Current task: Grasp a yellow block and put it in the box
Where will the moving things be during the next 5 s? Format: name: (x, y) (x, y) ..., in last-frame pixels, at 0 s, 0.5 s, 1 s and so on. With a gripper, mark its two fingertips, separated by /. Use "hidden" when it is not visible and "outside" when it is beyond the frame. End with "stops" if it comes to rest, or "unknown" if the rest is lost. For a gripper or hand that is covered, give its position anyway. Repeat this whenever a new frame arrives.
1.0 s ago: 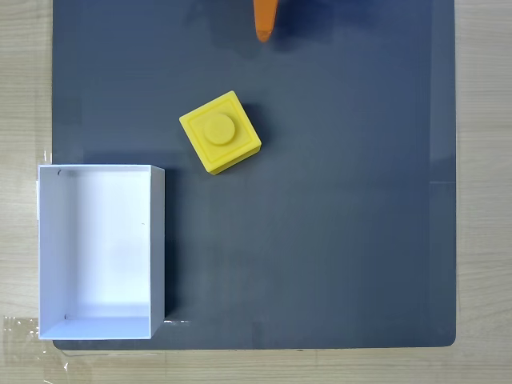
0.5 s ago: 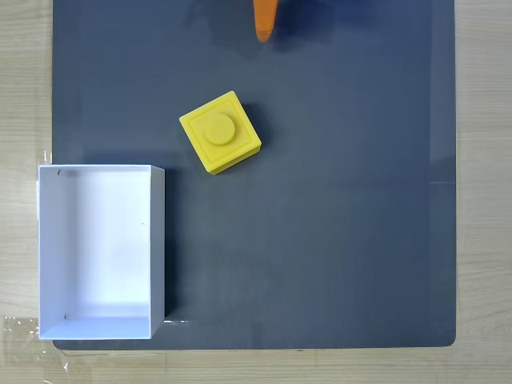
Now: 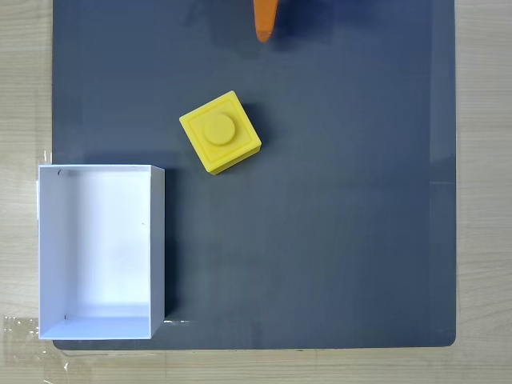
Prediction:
yellow block: (221, 133) (221, 133) (221, 133) (221, 133) (221, 133) (221, 133) (222, 133) (230, 136) (209, 179) (134, 242) (70, 264)
gripper: (268, 47)/(268, 48) (291, 74)/(292, 75) (311, 98)/(313, 100) (191, 65)/(198, 79) (179, 77)/(204, 135) (206, 109)/(233, 162) (212, 108)/(238, 157) (212, 114)/(228, 142) (249, 162)/(272, 194) (80, 238)/(67, 273) (78, 249)/(66, 281)

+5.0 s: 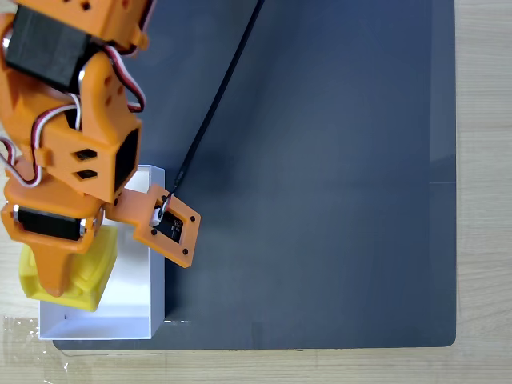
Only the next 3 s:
yellow block: (70, 264) (88, 286) (90, 270) stops
gripper: (78, 249)/(66, 281) (101, 226)/(86, 291) (120, 231)/(107, 304) (216, 96)/(216, 98) (288, 13)/(288, 13) (278, 42)/(278, 43) (277, 46)/(277, 46)

